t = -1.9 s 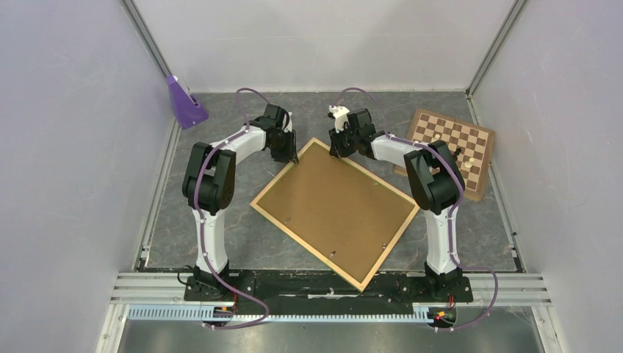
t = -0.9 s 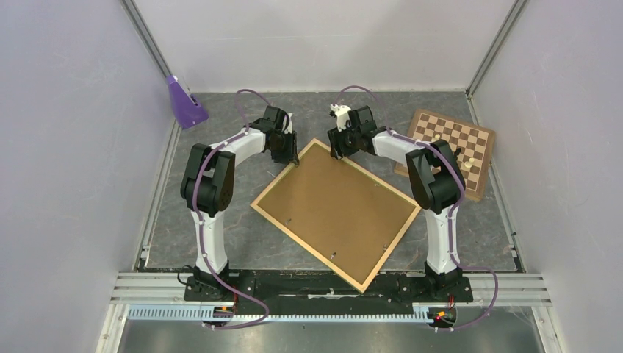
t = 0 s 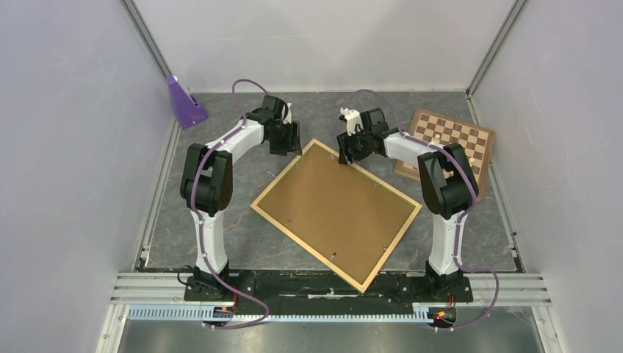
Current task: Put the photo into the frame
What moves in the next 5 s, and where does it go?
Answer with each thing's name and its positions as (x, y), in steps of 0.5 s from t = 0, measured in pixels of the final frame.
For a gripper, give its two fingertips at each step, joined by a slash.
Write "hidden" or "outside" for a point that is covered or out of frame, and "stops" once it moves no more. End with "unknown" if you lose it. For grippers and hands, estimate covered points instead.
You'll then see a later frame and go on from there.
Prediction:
wooden picture frame: (337, 210) (337, 210) (337, 209) (337, 207) (337, 203) (336, 202) (335, 203) (336, 203) (334, 201) (323, 199) (314, 200)
robot's left gripper: (287, 154)/(301, 154) (284, 160)/(297, 162) (278, 168)/(290, 174) (268, 183)/(281, 189) (261, 188)/(274, 195) (250, 186)/(264, 188) (257, 186)/(271, 184) (260, 187)/(268, 186) (264, 182)/(264, 182) (274, 158)/(274, 158) (261, 159)/(274, 160)
robot's right gripper: (340, 161)/(350, 155) (352, 168)/(361, 158) (358, 173)/(365, 165) (361, 171)/(366, 166) (363, 165)/(365, 164) (367, 166)/(370, 165) (369, 169)/(371, 169) (368, 169)/(371, 169) (368, 171)/(373, 169) (353, 181)/(361, 176) (355, 182)/(360, 178)

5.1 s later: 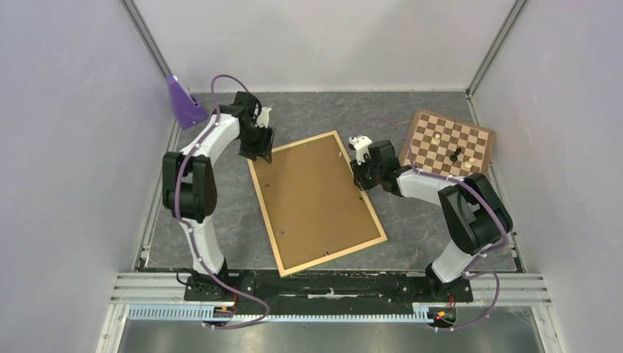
robot's left gripper: (257, 160)/(271, 162) (251, 174)/(267, 176) (251, 183)/(267, 183) (251, 182)/(266, 181) (250, 181)/(266, 180) (254, 184)/(267, 183) (255, 185)/(266, 184) (256, 189)/(270, 189) (257, 192)/(270, 193) (257, 192)/(268, 193) (257, 192)/(265, 193)

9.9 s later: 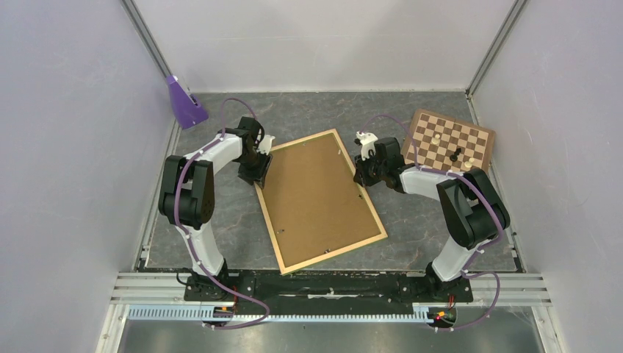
robot's right gripper: (354, 179)/(357, 177) (354, 179)/(357, 177) (354, 179)/(357, 177) (354, 178)/(357, 177) (354, 178)/(357, 177) (352, 181)/(360, 176) (354, 190)/(363, 183) (356, 192)/(362, 187) (358, 195)/(365, 188) (359, 196)/(366, 190) (362, 197)/(369, 191)

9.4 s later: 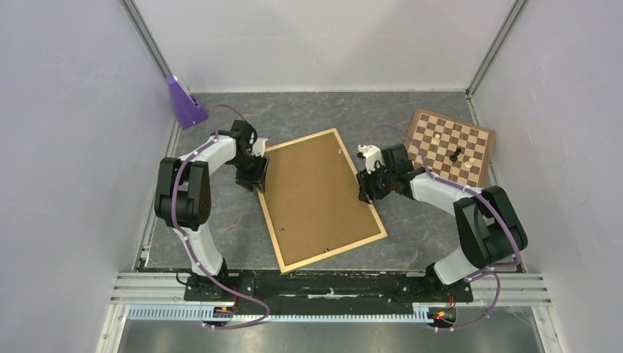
wooden picture frame: (313, 197) (313, 197) (313, 197) (313, 197) (313, 197) (313, 197) (313, 197) (316, 195) (321, 192) (327, 187) (330, 182)
robot's left gripper: (254, 190)/(264, 191) (254, 190)/(264, 191) (254, 190)/(264, 191) (254, 190)/(264, 191) (254, 190)/(264, 191) (254, 190)/(264, 191) (254, 191)/(265, 192) (254, 191)/(265, 192) (259, 188)/(264, 188) (281, 165)/(285, 165) (273, 164)/(291, 166)
robot's right gripper: (359, 197)/(368, 191) (354, 193)/(366, 186) (356, 197)/(366, 191) (358, 195)/(365, 191) (361, 194)/(365, 190) (360, 194)/(364, 190) (360, 194)/(363, 189) (355, 201)/(367, 187) (351, 194)/(364, 179) (349, 189)/(362, 174) (348, 187)/(361, 172)

